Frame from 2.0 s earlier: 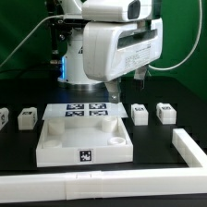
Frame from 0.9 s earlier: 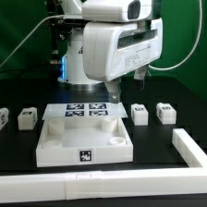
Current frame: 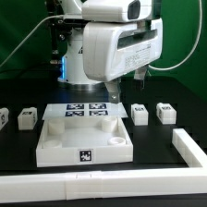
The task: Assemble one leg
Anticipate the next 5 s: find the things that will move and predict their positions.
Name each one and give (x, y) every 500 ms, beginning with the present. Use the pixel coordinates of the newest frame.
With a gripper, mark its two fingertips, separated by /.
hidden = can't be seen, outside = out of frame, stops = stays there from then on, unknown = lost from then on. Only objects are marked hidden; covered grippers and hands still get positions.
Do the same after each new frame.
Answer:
white square tabletop: (84, 140) (84, 140) (84, 140) (84, 140) (84, 140) (84, 140) (84, 140) (84, 140) (84, 140) (81, 139) (93, 143)
gripper: (119, 100)/(136, 90) (116, 101)/(125, 89) (110, 100)/(98, 89) (88, 103)/(79, 91) (89, 109)/(85, 96) (82, 118)/(82, 104) (79, 126)/(79, 111) (84, 130)/(84, 115) (83, 128)/(84, 118) (83, 123)/(83, 122) (83, 124)/(84, 122)

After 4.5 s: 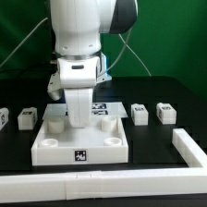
white square tabletop: (81, 139) (93, 143) (105, 147) (123, 153) (132, 154) (139, 155) (142, 155) stops
gripper: (83, 123)/(83, 122) (83, 124)/(84, 122) (102, 129)/(102, 128) (116, 135)/(115, 133) (129, 139)/(129, 137) (134, 139)/(134, 137) (135, 143)/(132, 133) (136, 146)/(132, 130) (136, 146)/(132, 130) (145, 130)/(145, 118) (156, 125)/(177, 115)

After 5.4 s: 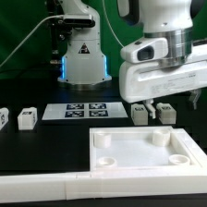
white table leg with tags: (166, 113) (166, 113) (166, 113) (166, 113) (166, 113) (166, 113) (166, 113) (167, 113) (169, 107) (175, 98) (182, 88)
gripper: (158, 119)/(187, 112) (162, 113)/(189, 106) (163, 106)/(190, 102) (163, 110)/(189, 106) (159, 112)/(185, 109) (155, 114)/(181, 110) (162, 113)/(176, 111) (163, 113)/(174, 111) (164, 109)/(176, 108) (171, 79)/(184, 78) (175, 77)/(189, 75)

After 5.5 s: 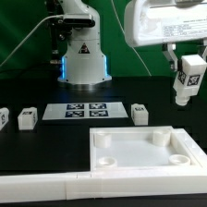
white table leg with tags: (189, 79) (182, 87) (197, 80) (195, 85) (194, 90) (191, 98) (191, 109) (188, 121) (184, 133) (183, 136) (183, 138)
gripper: (182, 68)/(198, 66) (177, 75)/(192, 73) (186, 71)/(203, 68) (186, 74)/(203, 71) (184, 81)/(201, 78) (184, 82)/(201, 79) (181, 99)/(199, 96) (172, 112)/(190, 108) (172, 122)/(190, 119) (173, 129)/(190, 125) (168, 129)/(194, 124)

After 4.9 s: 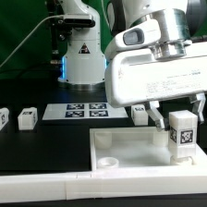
gripper: (172, 129)/(191, 125) (162, 130)/(199, 123) (162, 131)/(200, 123) (165, 129)/(202, 121) (168, 122)/(205, 113) (168, 131)/(205, 120) (167, 135)/(204, 124) (172, 133)/(190, 128) (171, 133)/(189, 129) (177, 133)/(196, 135) (182, 131)/(198, 137)

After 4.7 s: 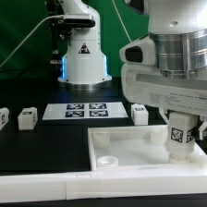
white table leg with tags: (181, 137) (181, 135) (181, 135) (181, 136) (181, 136) (179, 136) (177, 137) (178, 138) (180, 139) stops
gripper: (178, 132)/(196, 136) (185, 131)/(197, 139) (181, 129)/(203, 143) (168, 133)/outside (160, 139)/(202, 132) (159, 143)/(193, 133) (169, 139)/(187, 137) (171, 137)/(185, 141) (177, 137)/(183, 144) (170, 135)/(200, 144) (162, 139)/(205, 137)

